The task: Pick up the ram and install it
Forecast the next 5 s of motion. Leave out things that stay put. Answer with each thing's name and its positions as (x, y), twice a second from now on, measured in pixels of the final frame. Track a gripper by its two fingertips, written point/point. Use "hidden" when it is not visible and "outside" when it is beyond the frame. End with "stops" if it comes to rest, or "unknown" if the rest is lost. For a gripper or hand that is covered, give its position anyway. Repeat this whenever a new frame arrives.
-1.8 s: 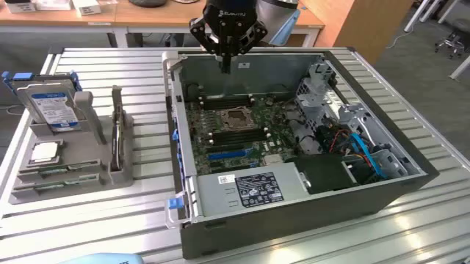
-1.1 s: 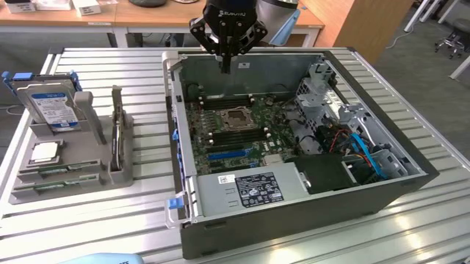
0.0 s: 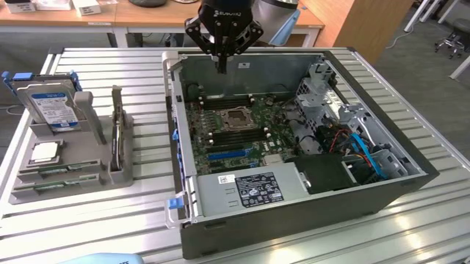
gripper: (219, 71)/(218, 71) (214, 71)/(214, 71) (209, 71)/(209, 71) (205, 71)/(204, 71) (200, 71)/(200, 71) (195, 71)/(194, 71) (189, 71)/(189, 71) (183, 71)/(183, 71) (177, 72)/(176, 72) (170, 72)/(169, 72) (163, 72)/(162, 72)

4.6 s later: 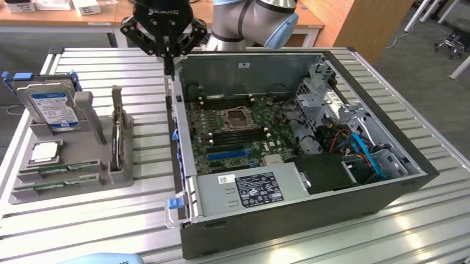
gripper: (168, 72)/(168, 72) (161, 72)/(161, 72) (155, 72)/(154, 72) (147, 73)/(147, 73) (139, 73)/(138, 73) (130, 73)/(130, 73) (121, 74)/(120, 74) (111, 74)/(110, 74) (100, 74)/(100, 74) (91, 75)/(90, 75) (83, 75)/(82, 75)

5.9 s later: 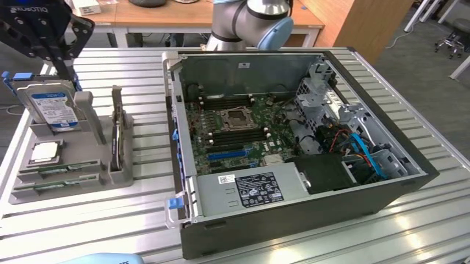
gripper: (66, 76)/(66, 76) (58, 77)/(58, 77) (50, 77)/(50, 77) (45, 77)/(45, 77) (45, 77)/(45, 77) (42, 77)/(42, 77) (41, 78)/(40, 78) (40, 78)/(40, 78) (40, 79)/(39, 79) (38, 82)/(38, 82) (37, 85)/(36, 85)

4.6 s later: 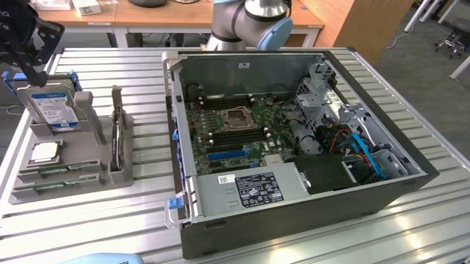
gripper: (38, 82)/(38, 82) (36, 85)/(36, 85) (34, 89)/(34, 89) (33, 92)/(33, 92) stops

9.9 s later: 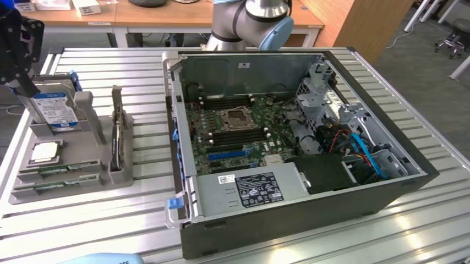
gripper: (26, 93)/(25, 93) (25, 94)/(25, 94) (25, 94)/(24, 94) (24, 94)/(24, 95) (24, 95)/(24, 95) (24, 95)/(23, 95) (24, 95)/(23, 95) (24, 95)/(23, 95) (25, 92)/(22, 98) (28, 88)/(19, 102) (28, 88)/(19, 102)

